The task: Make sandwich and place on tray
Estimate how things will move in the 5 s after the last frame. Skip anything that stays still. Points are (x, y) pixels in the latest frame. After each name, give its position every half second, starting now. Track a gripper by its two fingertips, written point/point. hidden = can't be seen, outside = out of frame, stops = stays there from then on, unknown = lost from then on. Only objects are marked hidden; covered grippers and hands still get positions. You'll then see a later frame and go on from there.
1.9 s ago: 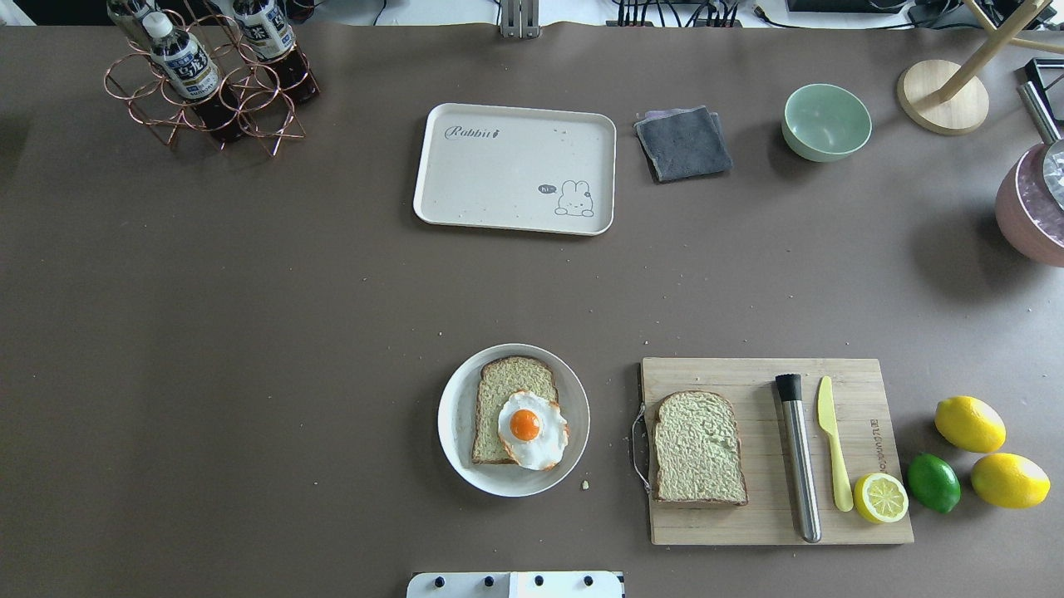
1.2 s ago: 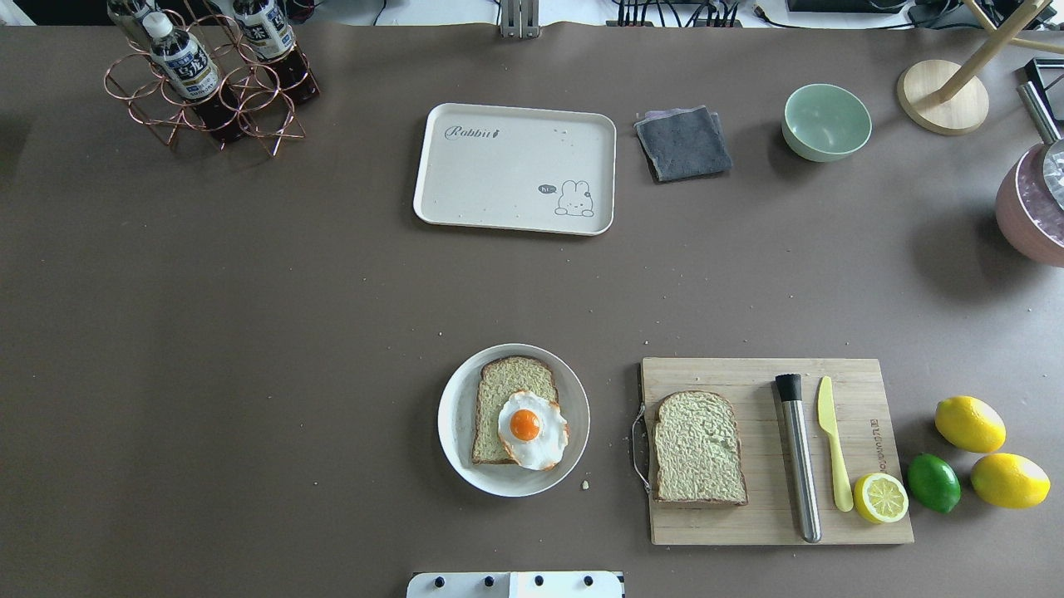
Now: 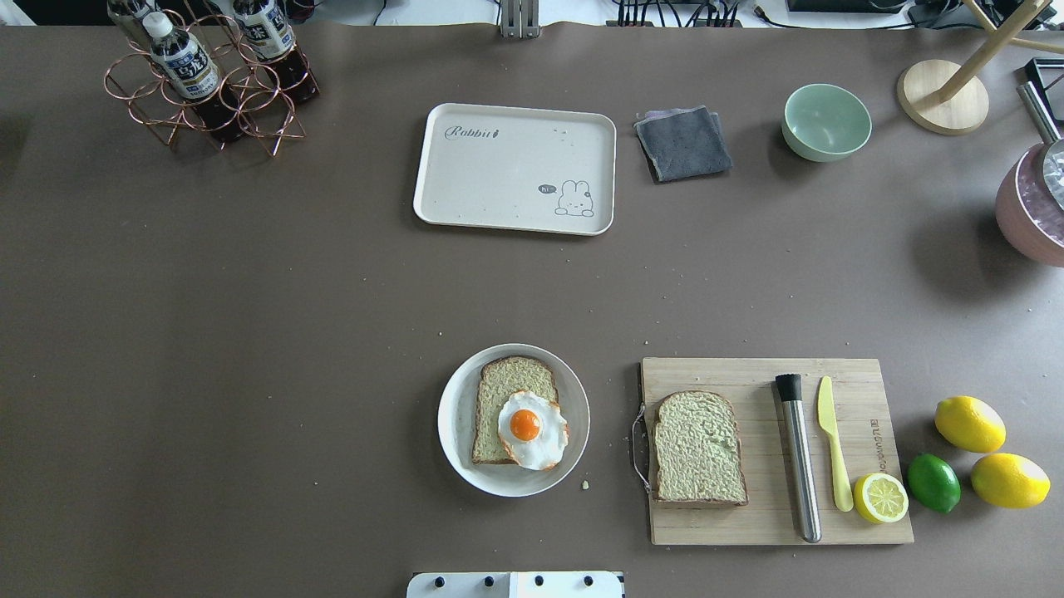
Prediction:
robot's left gripper: outside outside outside (67, 169)/(116, 189) (208, 222)/(261, 230) (312, 274)/(368, 275) (323, 279)/(379, 279) stops
robot's right gripper: outside outside outside (1039, 223)/outside (885, 279)/(948, 281) (773, 368)/(836, 375) (723, 439)/(783, 445) (723, 460)/(772, 464) (721, 464)/(764, 467) (720, 478)/(760, 480) (720, 486)/(754, 487)

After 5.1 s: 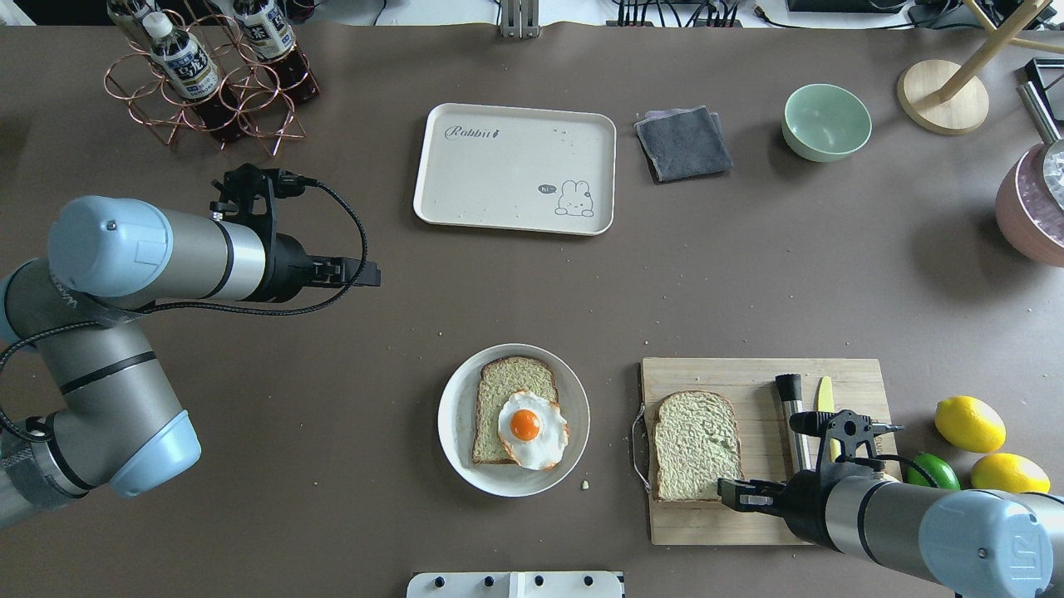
plain bread slice: (698, 448) (697, 446) (679, 423) (620, 405) (529, 410) (507, 425) (510, 423) stops
robot's left gripper: (323, 277)/(379, 277) (323, 276)/(379, 277) (323, 276)/(379, 276) (324, 276)/(380, 277) (322, 277)/(378, 278) (320, 277)/(376, 278) (321, 278)/(377, 278) (323, 280)/(379, 280) (337, 304)/(393, 305) (368, 358)/(424, 358) (389, 397)/(444, 396)
robot's right gripper: (721, 487)/(753, 487) (731, 486)/(736, 486) (724, 455)/(728, 456) (657, 435)/(661, 435) (563, 449)/(566, 449) (542, 461)/(545, 462) (550, 459)/(553, 459) (546, 445)/(576, 447) (624, 346)/(687, 354) (784, 243)/(852, 235) (1006, 211)/outside

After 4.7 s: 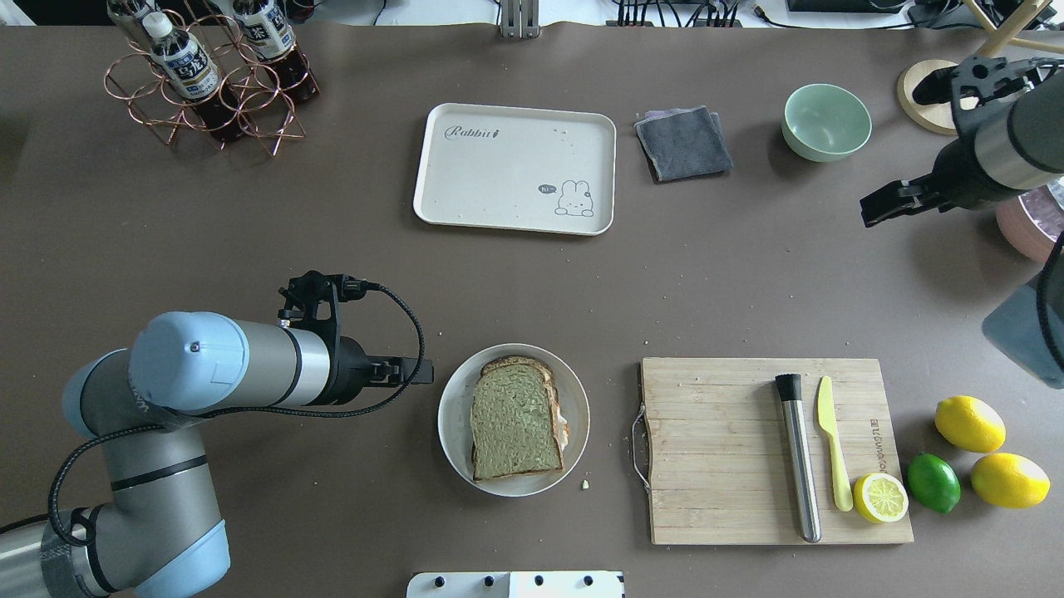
plain bread slice: (515, 424) (515, 424) (515, 424) (513, 430) (510, 436) (508, 401) (503, 319) (506, 247) (506, 208) (507, 169) (507, 166)
round white plate: (514, 420) (514, 420) (514, 420) (517, 422) (521, 424) (521, 386) (515, 304) (516, 236) (516, 198) (517, 159) (516, 158)
plain bread slice: (515, 412) (515, 412) (515, 412) (519, 415) (522, 419) (525, 381) (518, 303) (517, 235) (517, 198) (517, 161) (516, 159)
fried egg: (532, 430) (532, 430) (532, 430) (534, 436) (536, 441) (538, 405) (530, 324) (529, 251) (528, 212) (527, 173) (527, 170)
robot's left gripper: (377, 375)/(433, 374) (396, 409)/(450, 408) (429, 430)/(463, 429) (440, 432)/(459, 431) (450, 428)/(455, 428) (455, 390)/(457, 389) (446, 308)/(448, 308) (450, 224)/(452, 224) (459, 169)/(461, 169) (456, 159)/(458, 159) (442, 150)/(474, 149)
robot's right gripper: (870, 221)/(938, 205) outside outside outside outside outside outside outside outside stops

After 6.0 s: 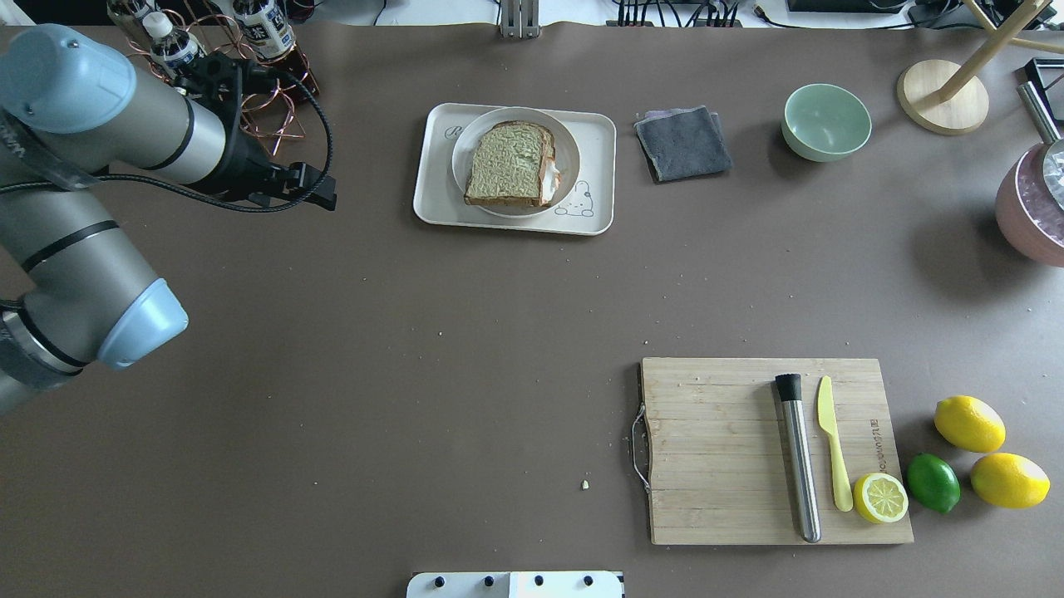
robot's left gripper: (273, 200)/(333, 203) (61, 193)/(123, 207) outside outside outside outside stops

